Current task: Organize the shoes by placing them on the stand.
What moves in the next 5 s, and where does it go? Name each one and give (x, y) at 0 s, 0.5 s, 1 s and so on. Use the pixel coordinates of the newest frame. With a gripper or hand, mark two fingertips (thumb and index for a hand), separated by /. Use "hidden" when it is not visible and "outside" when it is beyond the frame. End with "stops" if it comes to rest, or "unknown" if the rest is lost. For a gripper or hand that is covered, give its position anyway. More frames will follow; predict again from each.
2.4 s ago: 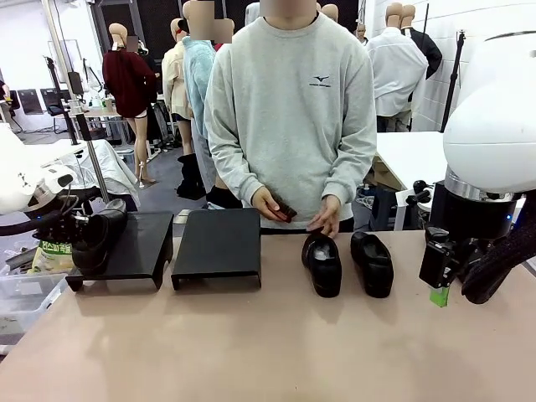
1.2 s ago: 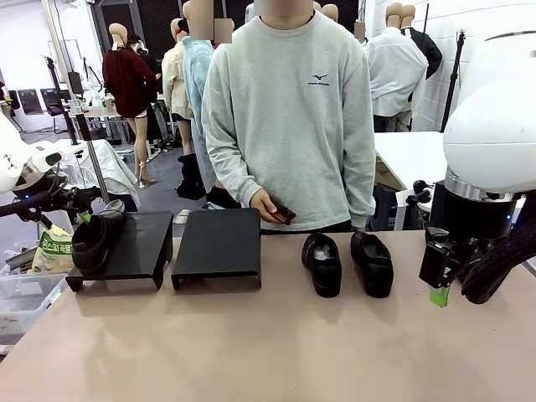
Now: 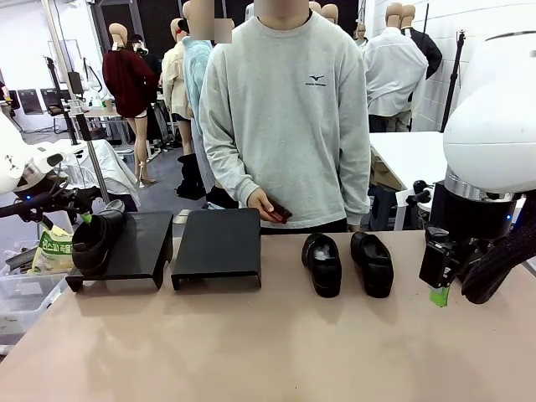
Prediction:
black loafer: (372, 264) (372, 264) (372, 264) (372, 264) (372, 264) (371, 261) (354, 188) (331, 160) (314, 149) (317, 144) (317, 144)
red-brown shoe brush: (276, 210) (270, 210) (265, 210) (279, 203) (286, 200) (288, 201) (289, 202) (290, 204) stops
hand on the left: (272, 209)/(281, 220) (266, 209)/(274, 220) (261, 208)/(266, 220) (277, 200)/(285, 211) (284, 197)/(292, 209) (286, 197)/(294, 209) (287, 199)/(295, 211) (288, 201)/(295, 214) stops
hand on the right: (349, 230)/(353, 239) (352, 230)/(358, 235) (337, 231)/(344, 235) (350, 222)/(347, 227) (362, 231)/(367, 233) (358, 228)/(368, 232) (349, 171)/(343, 186) (339, 151)/(317, 166) (331, 145)/(297, 156) (334, 143)/(299, 152) (335, 143)/(306, 155)
robot's left gripper: (88, 221)/(53, 226) (92, 202)/(55, 208) (119, 256)/(82, 257) (129, 250)/(92, 255) (134, 257)/(97, 262) stops
robot's right gripper: (480, 284)/(439, 302) (480, 284)/(439, 302) (480, 284)/(439, 302) (480, 284)/(439, 302) (480, 284)/(439, 302) (525, 241)/(478, 247) (505, 220)/(467, 221) (503, 221)/(465, 221) (482, 225)/(446, 226) (463, 232)/(428, 238) (469, 242)/(433, 247)

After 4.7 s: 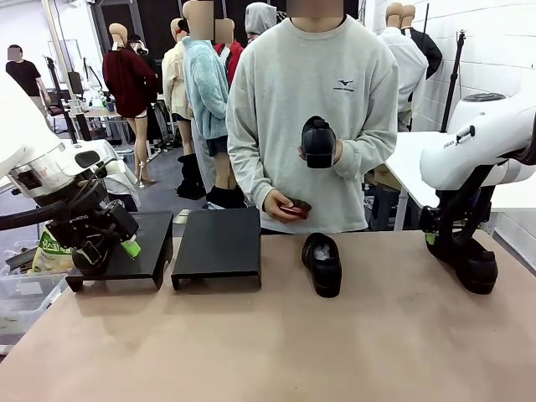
black leather dress shoe: (462, 260) (462, 260) (462, 260) (462, 260) (463, 259) (465, 255) (467, 243) (465, 238) (432, 256) (399, 280) (384, 293)
black loafer: (318, 142) (316, 145) (313, 148) stops
red-brown shoe brush: (295, 208) (292, 202) (289, 197) (282, 162) (298, 120) (311, 128) (304, 119) (308, 116) (306, 113) (301, 117) (303, 130)
hand on the left: (292, 205)/(299, 218) (288, 199)/(296, 213) (284, 193)/(293, 208) (278, 157)/(284, 171) (300, 110)/(298, 122) (318, 121)/(320, 125) (310, 108)/(306, 117) (314, 107)/(308, 118) (312, 104)/(307, 117) (307, 106)/(301, 116) (308, 118)/(305, 127)
hand on the right: (336, 142)/(300, 151) (335, 144)/(310, 157) (334, 146)/(319, 163) (330, 148)/(323, 166) (329, 149)/(317, 165) (333, 148)/(298, 158) (330, 147)/(296, 156) (329, 147)/(294, 153) (327, 146)/(293, 152) (328, 146)/(294, 154) (329, 148)/(296, 157)
robot's right gripper: (466, 236)/(431, 242) (471, 248)/(435, 252) (470, 256)/(436, 260) (461, 264)/(443, 266) (455, 264)/(454, 264) (456, 255)/(455, 255) (453, 237)/(451, 237) (451, 239)/(449, 239) (416, 255)/(414, 255) (377, 283)/(375, 284) (375, 286)/(373, 286)

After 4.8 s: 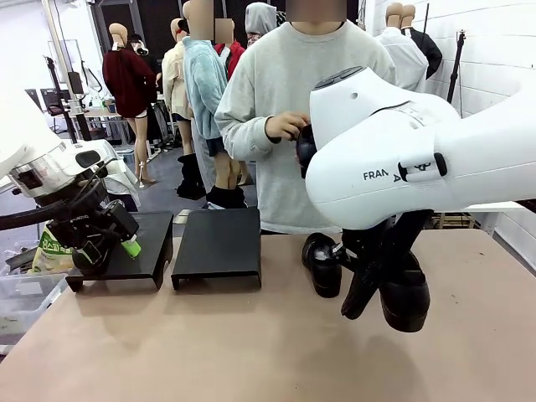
black leather dress shoe: (398, 284) (363, 307) (312, 339) (302, 327) (297, 332) (293, 336) stops
red-brown shoe brush: (303, 130) hidden (292, 115) (295, 131) (292, 134) (288, 136) (285, 137) (281, 139) (282, 135) (284, 130) (285, 125)
hand on the left: (309, 119)/(306, 127) (306, 117)/(303, 127) (296, 111)/(295, 125) (293, 121)/(296, 138) (287, 127)/(294, 138) (282, 131)/(292, 140) (280, 133)/(289, 145) (278, 134)/(285, 151) (277, 130)/(285, 146) (276, 125)/(284, 138) (275, 119)/(284, 130)
hand on the right: (329, 148)/(296, 157) outside (329, 146)/(298, 154) (330, 144)/(322, 162) (333, 145)/(309, 157) (334, 146)/(301, 154) (333, 146)/(301, 155) (332, 147)/(300, 156) (331, 147)/(305, 159) (331, 149)/(312, 162) (330, 150)/(319, 165)
robot's right gripper: (379, 283)/(376, 284) (343, 304)/(341, 304) (292, 335)/(289, 335) (285, 330)/(282, 331) (276, 341)/(274, 342) (280, 345)/(269, 348) (289, 339)/(255, 345) (288, 331)/(243, 338) (289, 331)/(244, 338) (279, 306)/(232, 315) (348, 291)/(296, 291)

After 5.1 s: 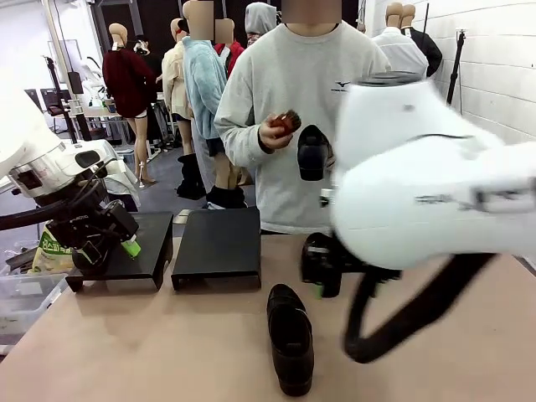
black loafer: (313, 152) (307, 150) (317, 153) (312, 151) (311, 150) (311, 149) (316, 150) (318, 150) (316, 145) stops
red-brown shoe brush: (286, 124) (317, 122) (320, 121) (325, 116) (322, 120) (318, 125) (317, 122) (313, 116) (301, 110) (304, 155) (290, 116)
hand on the left: (275, 118)/(284, 129) (321, 107)/(319, 118) (326, 109)/(329, 124) (332, 102)/(331, 113) (328, 105)/(327, 117) (324, 108)/(323, 121) (324, 109)/(325, 123) (320, 107)/(323, 120) (295, 103)/(304, 113) (298, 145)/(299, 160) (282, 107)/(287, 121)
hand on the right: (330, 150)/(321, 166) (327, 144)/(319, 163) (335, 147)/(327, 163) (331, 145)/(322, 163) (330, 144)/(322, 163) (330, 143)/(322, 162) (333, 143)/(327, 161) (335, 143)/(303, 150) stops
robot's left gripper: (134, 255)/(98, 259) (134, 255)/(98, 260) (174, 266)/(137, 270) (222, 315)/(180, 318) (227, 314)/(185, 317) (290, 329)/(242, 332) (298, 335)/(250, 343) (290, 337)/(244, 344) (286, 345)/(243, 349) (287, 351)/(263, 352) (277, 354)/(274, 355)
robot's right gripper: (368, 294)/(317, 294) (417, 284)/(370, 285) stops

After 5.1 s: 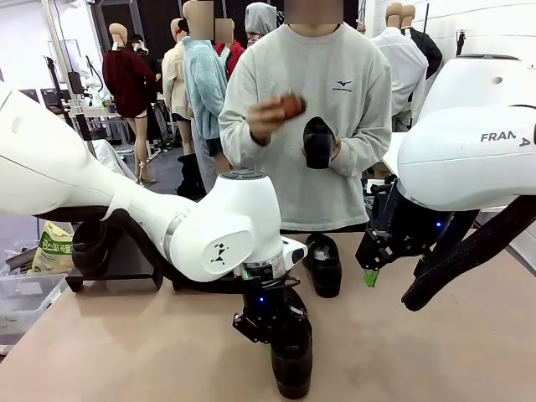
black leather dress shoe: (290, 342) (281, 329) (184, 278) (170, 265) (158, 250) (148, 232) (141, 219) (145, 222) (147, 224) (143, 226) (142, 228)
black loafer: (318, 143) (317, 138) (315, 142) (316, 142) (318, 143) (318, 143) (319, 144) (319, 146) (320, 149) (319, 152) (321, 155)
red-brown shoe brush: (287, 108) (300, 191) (281, 89) (299, 147) (305, 181) (294, 176) (292, 175) (312, 183) (283, 172) (317, 189) (297, 187)
hand on the left: (279, 100)/(285, 113) (296, 180)/(298, 191) (274, 81)/(277, 89) (291, 142)/(297, 152) (297, 178)/(305, 189) (286, 173)/(296, 187) (286, 174)/(296, 188) (308, 184)/(314, 195) (276, 169)/(285, 183) (314, 189)/(320, 200) (291, 186)/(298, 200)
robot's left gripper: (276, 355)/(274, 355) (267, 344)/(265, 345) (170, 295)/(168, 296) (142, 280)/(140, 281) (127, 241)/(125, 241) (121, 233)/(119, 234) (126, 236)/(124, 236) (129, 240)/(127, 240) (133, 240)/(132, 240) (126, 241)/(125, 241) (126, 244)/(125, 244)

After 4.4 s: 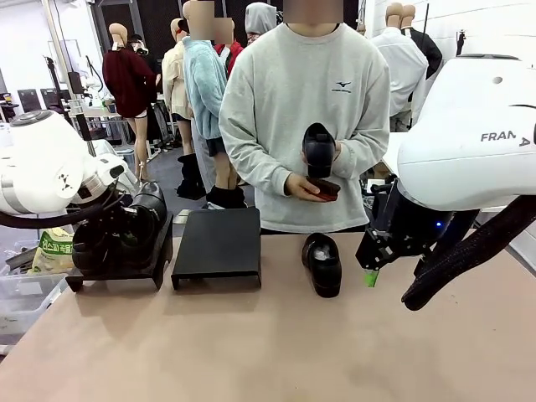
black leather dress shoe: (143, 225) (142, 227) (142, 229) (143, 234) stops
black loafer: (319, 151) (321, 155) (322, 158) (329, 156) (337, 163) (350, 201) (364, 250) (364, 261) stops
red-brown shoe brush: (321, 189) (301, 188) (281, 186) (300, 194) (309, 197) (291, 207) (265, 219) hidden hidden hidden hidden
hand on the left: (319, 190)/(325, 200) (296, 186)/(303, 200) (273, 183)/(281, 199) (293, 193)/(301, 206) (304, 196)/(312, 209) (286, 205)/(292, 217) (260, 217)/(263, 228) outside outside outside outside
hand on the right: (337, 145)/(303, 156) (338, 147)/(304, 158) (339, 148)/(306, 161) (345, 147)/(310, 159) (350, 147)/(316, 163) (354, 177)/(342, 192) (356, 222)/(372, 230) (355, 233)/(369, 236) (356, 235)/(378, 234) (342, 224)/(350, 229) outside
robot's left gripper: (128, 240)/(127, 240) (126, 244)/(124, 244) (128, 244)/(126, 245) (133, 239)/(119, 241) (139, 222)/(109, 224) (141, 219)/(107, 221) (141, 220)/(107, 222) (141, 219)/(107, 221) (148, 208)/(110, 205) (186, 273)/(149, 274) (189, 286)/(152, 285)

